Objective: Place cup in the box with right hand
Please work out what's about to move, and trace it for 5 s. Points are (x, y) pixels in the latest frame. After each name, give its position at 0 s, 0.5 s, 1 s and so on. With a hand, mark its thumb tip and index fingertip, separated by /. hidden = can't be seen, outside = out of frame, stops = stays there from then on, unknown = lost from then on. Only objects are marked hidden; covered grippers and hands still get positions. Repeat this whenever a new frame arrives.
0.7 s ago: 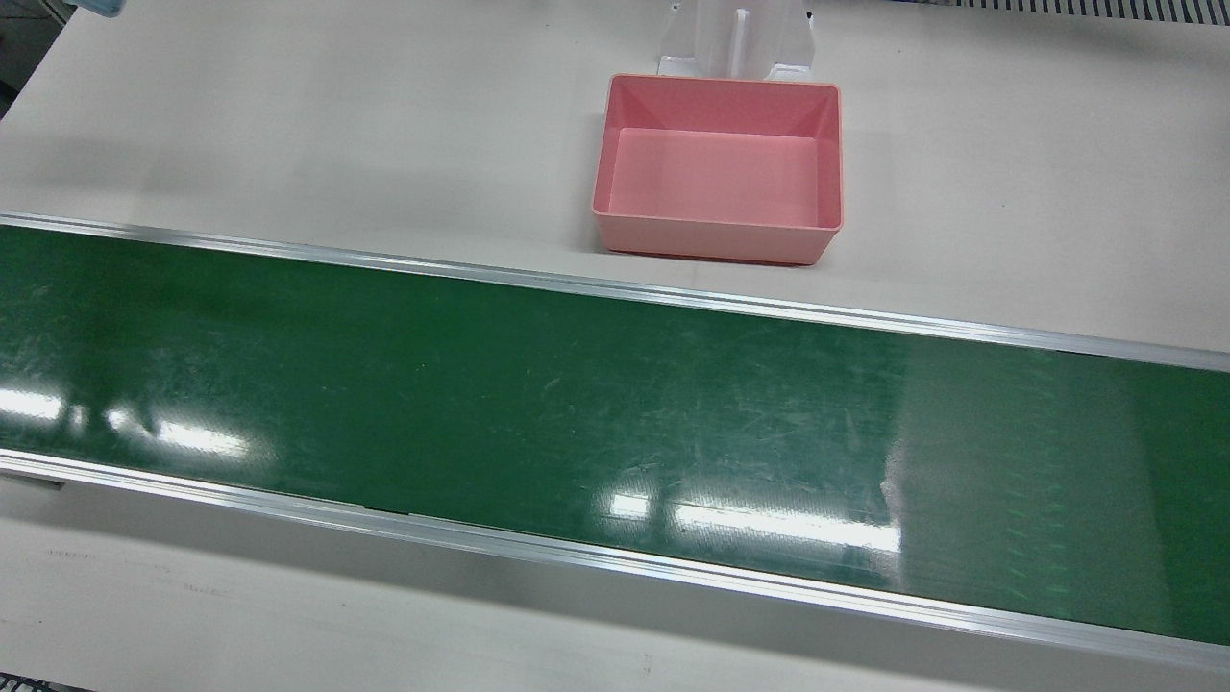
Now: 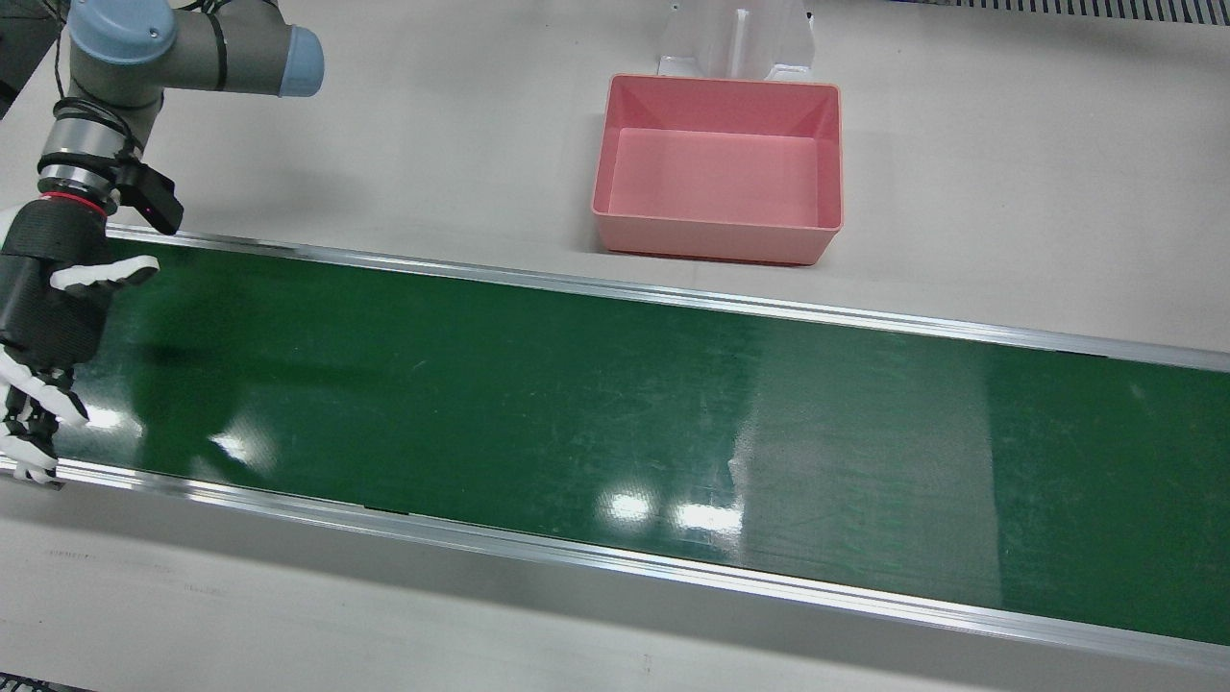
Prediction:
blue plastic cup: hidden hidden (1224, 505) (1113, 486) (1003, 468) (892, 449) (773, 430) (657, 414) (543, 398) (437, 384) (334, 370)
robot hand: (154, 265)/(85, 417) (208, 264)/(130, 418) (262, 264)/(175, 419) (270, 269)/(181, 429) (278, 275)/(187, 439) (287, 281)/(193, 448) (296, 294)/(205, 451) (299, 296)/(212, 452) stops

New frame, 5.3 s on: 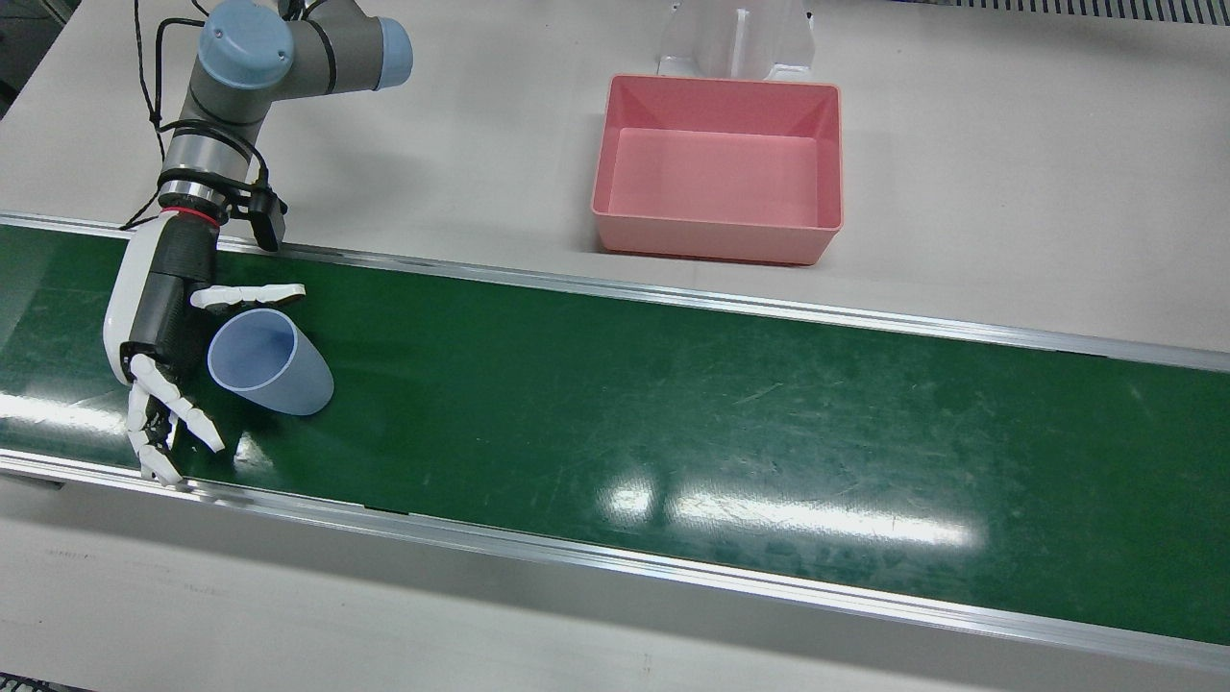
blue plastic cup: (269, 361) (266, 324) (262, 286) (308, 226) (462, 129) (565, 89) (668, 49) (714, 83) (749, 132) (781, 177) (790, 183)
robot hand: (302, 290)/(221, 448) (309, 285)/(245, 399) (316, 279)/(269, 350) (368, 242)/(341, 278) (514, 146)/(511, 170) (610, 98)/(614, 122) (705, 51)/(717, 74) (646, 65)/(648, 136) (552, 92)/(541, 222) (438, 118)/(414, 294) (148, 127)/(114, 234)

